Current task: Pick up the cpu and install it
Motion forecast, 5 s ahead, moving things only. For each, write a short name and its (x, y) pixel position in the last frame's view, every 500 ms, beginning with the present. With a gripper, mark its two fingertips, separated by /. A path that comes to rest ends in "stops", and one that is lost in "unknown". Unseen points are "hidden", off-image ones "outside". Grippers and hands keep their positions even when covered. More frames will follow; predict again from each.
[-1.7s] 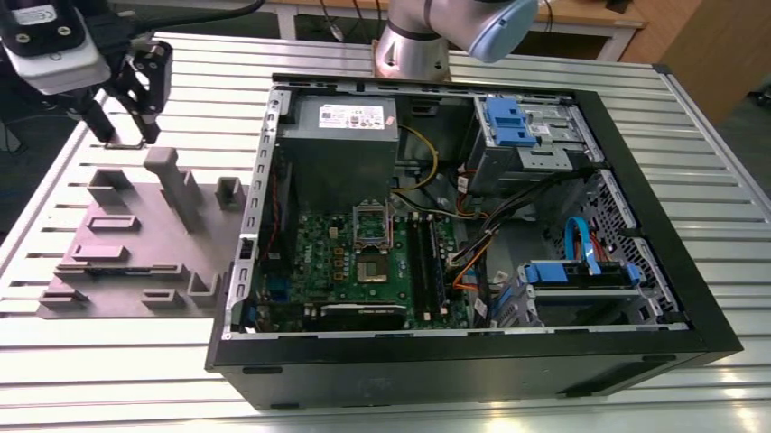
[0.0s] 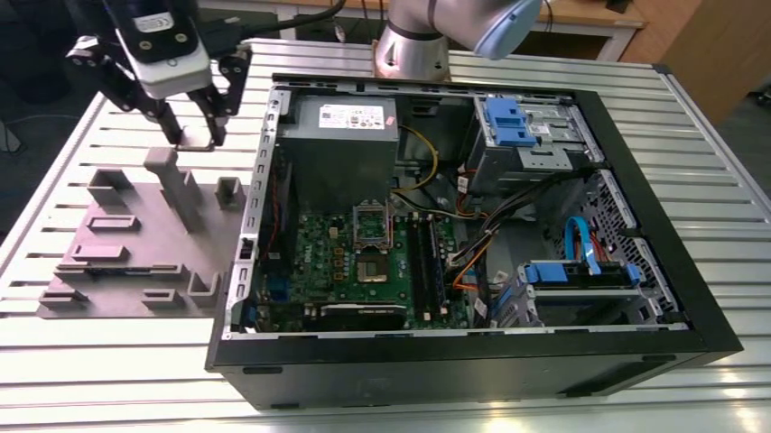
square silver CPU chip: (195, 138) (215, 139) (236, 140) (256, 140) (276, 141) (298, 142) (320, 143) (340, 143) (359, 143) (366, 143) (367, 146)
gripper: (220, 148)/(181, 148) (238, 149)/(200, 148) (257, 149)/(219, 148) (277, 149)/(239, 148) (299, 149)/(261, 148) (320, 149)/(283, 149) (341, 149)/(304, 149) (361, 150)/(324, 149) (379, 150)/(343, 149) (387, 150)/(351, 149) (387, 151)/(351, 150)

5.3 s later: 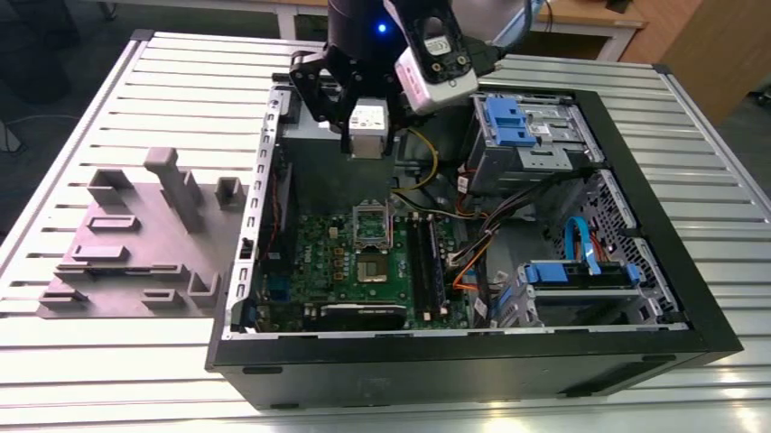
square silver CPU chip: (367, 148) (367, 157) (366, 167) (366, 176) (366, 182) (366, 184) stops
gripper: (387, 154)/(351, 153) (387, 163)/(351, 162) (387, 174)/(351, 173) (387, 183)/(351, 182) (387, 190)/(351, 190) stops

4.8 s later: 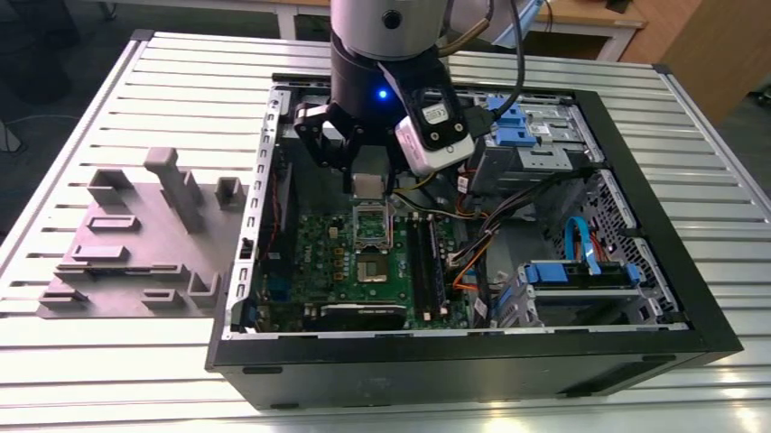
square silver CPU chip: (369, 186) (369, 190) (369, 193) (369, 196) (368, 200) (368, 208) (367, 215) (368, 221) (368, 227) (370, 234) (372, 240)
gripper: (389, 193)/(354, 192) (389, 193)/(354, 192) (389, 195)/(354, 194) (389, 200)/(354, 199) (388, 207)/(354, 206) (388, 215)/(354, 215) (388, 223)/(354, 222) (388, 229)/(354, 229) (388, 235)/(355, 235) (390, 240)/(357, 240) (392, 245)/(360, 245)

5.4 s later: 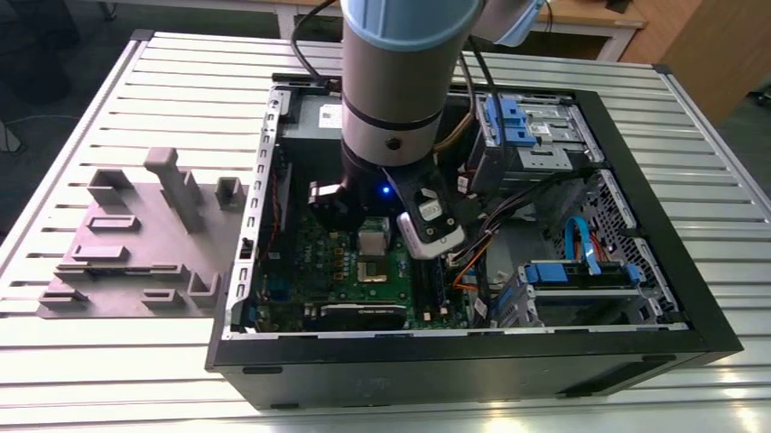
square silver CPU chip: (372, 243) (372, 244) (373, 246) (373, 249) (374, 252) (375, 254) (375, 257) (375, 260) stops
gripper: (393, 249)/(361, 249) (393, 250)/(361, 250) (392, 253)/(361, 253) (393, 256)/(363, 256) (395, 257)/(364, 257) (394, 261)/(364, 261) (395, 264)/(365, 264) (394, 266)/(365, 266) stops

